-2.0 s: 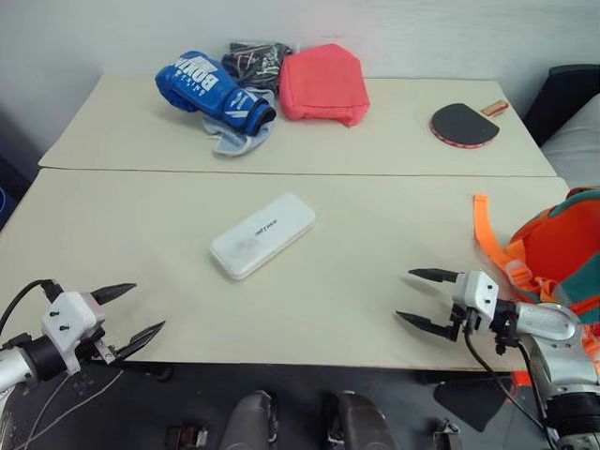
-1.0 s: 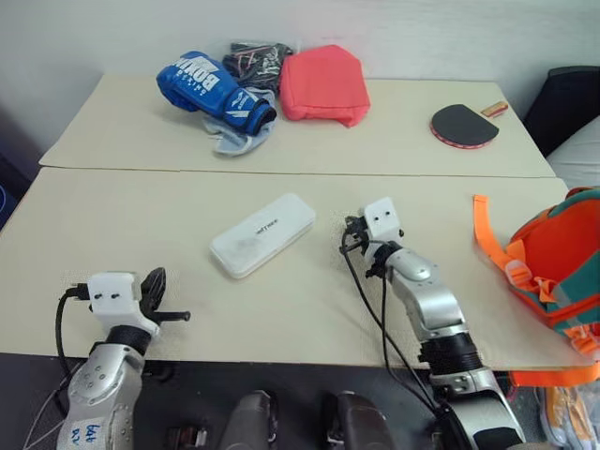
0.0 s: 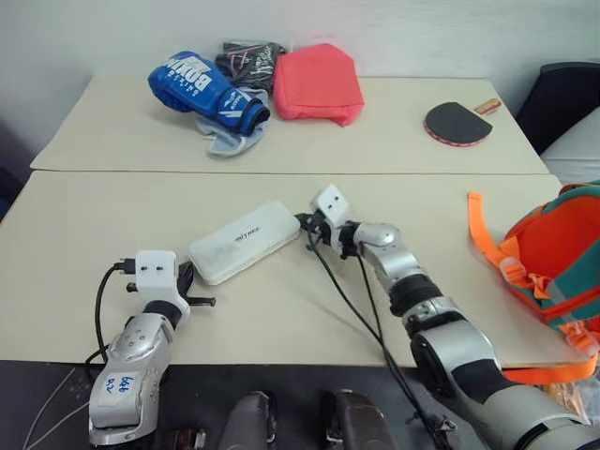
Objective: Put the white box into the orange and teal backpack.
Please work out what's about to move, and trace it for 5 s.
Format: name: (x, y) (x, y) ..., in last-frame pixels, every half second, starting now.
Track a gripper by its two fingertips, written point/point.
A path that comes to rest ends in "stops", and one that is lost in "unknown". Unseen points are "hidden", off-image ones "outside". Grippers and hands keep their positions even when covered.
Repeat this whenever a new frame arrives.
white plastic box: (245, 242) (259, 267) (299, 289) (299, 288) (299, 287) (299, 281) (300, 268) (311, 258) (292, 243) (272, 228) (234, 199)
orange and teal backpack: (577, 262) (577, 262) (577, 262) (577, 262) (577, 262) (577, 262) (577, 262) (577, 262) (564, 249) (551, 235) (495, 225)
left gripper: (188, 262)/(192, 264) (199, 265)/(202, 269) (238, 277)/(241, 281) (252, 277)/(249, 287) (265, 278)/(257, 294) (276, 278)/(265, 291) (278, 277)/(268, 284) (287, 278)/(277, 280) (272, 263)/(263, 265) (257, 247)/(249, 250) (225, 219)/(220, 224)
right gripper: (297, 214)/(294, 217) (319, 264)/(319, 269) (362, 298)/(362, 304) (361, 295)/(361, 300) (360, 291)/(360, 297) (378, 292)/(373, 301) (421, 299)/(405, 314) (488, 307)/(450, 331) (469, 272)/(442, 288) (450, 236)/(435, 246) (398, 237)/(392, 243)

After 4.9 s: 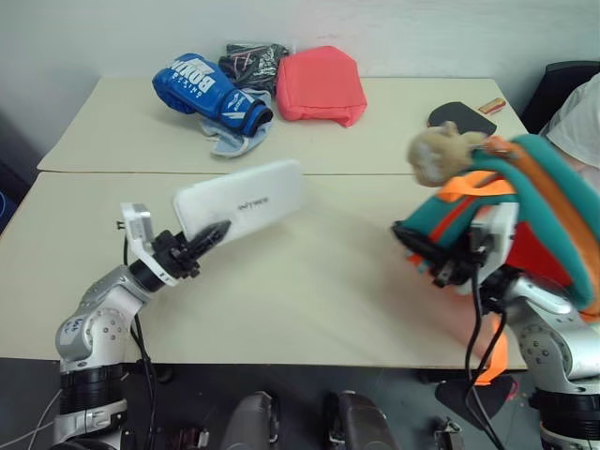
white plastic box: (239, 202) (213, 185) (289, 169) (337, 202) hidden hidden hidden hidden hidden hidden hidden
orange and teal backpack: (514, 223) (422, 234) (422, 222) (424, 225) (422, 224) (420, 223) (418, 216) (417, 208) (415, 204) (427, 216) (425, 217)
tan plush keychain: (442, 155) (379, 234) (371, 217) (378, 226) (383, 232) (389, 239) (381, 229) (374, 216) (350, 105) (398, 120) (397, 122)
left gripper: (231, 221)/(225, 227) (203, 208)/(198, 214) (265, 198)/(256, 195) (302, 229)/(298, 210) (305, 219)/(305, 185) (308, 210)/(311, 161) (340, 235)/(353, 168) (359, 242)/(367, 193) (335, 108)/(328, 81) (285, 172)/(281, 164) (329, 152)/(321, 144)
right gripper: (398, 222)/(392, 228) (396, 294)/(393, 303) (383, 277)/(380, 283) (379, 278)/(376, 286) (377, 276)/(374, 284) (375, 274)/(372, 282) (369, 264)/(365, 271) (361, 250)/(357, 257) (367, 248)/(364, 256) (383, 255)/(379, 262) (382, 256)/(378, 263)

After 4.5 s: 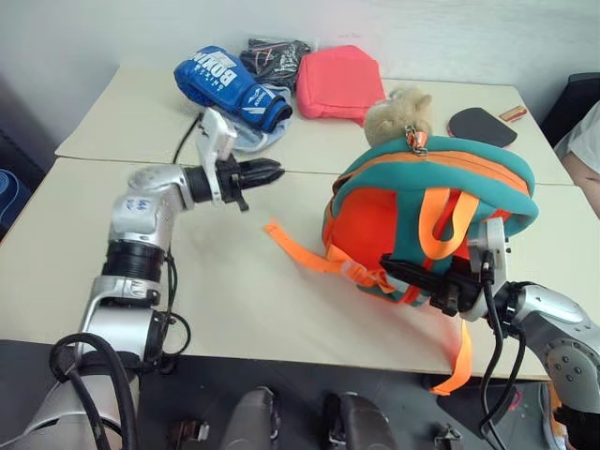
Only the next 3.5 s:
orange and teal backpack: (427, 216) (425, 217) (424, 218) (421, 214) (421, 204) stops
tan plush keychain: (398, 120) (397, 122) (396, 124) (378, 123) (320, 129) (312, 163) (305, 197) (298, 217)
left gripper: (285, 172)/(281, 164) (329, 152)/(321, 144) (374, 133)/(361, 123) (379, 117)/(368, 108) (324, 126)/(314, 115) (317, 159)/(306, 148) (310, 193)/(298, 180) (304, 214)/(289, 198)
right gripper: (383, 255)/(379, 262) (382, 256)/(378, 263) (381, 256)/(377, 264) (381, 254)/(377, 261) (386, 243)/(382, 250) (391, 239)/(386, 246) (396, 235)/(391, 241) (399, 233)/(394, 239)

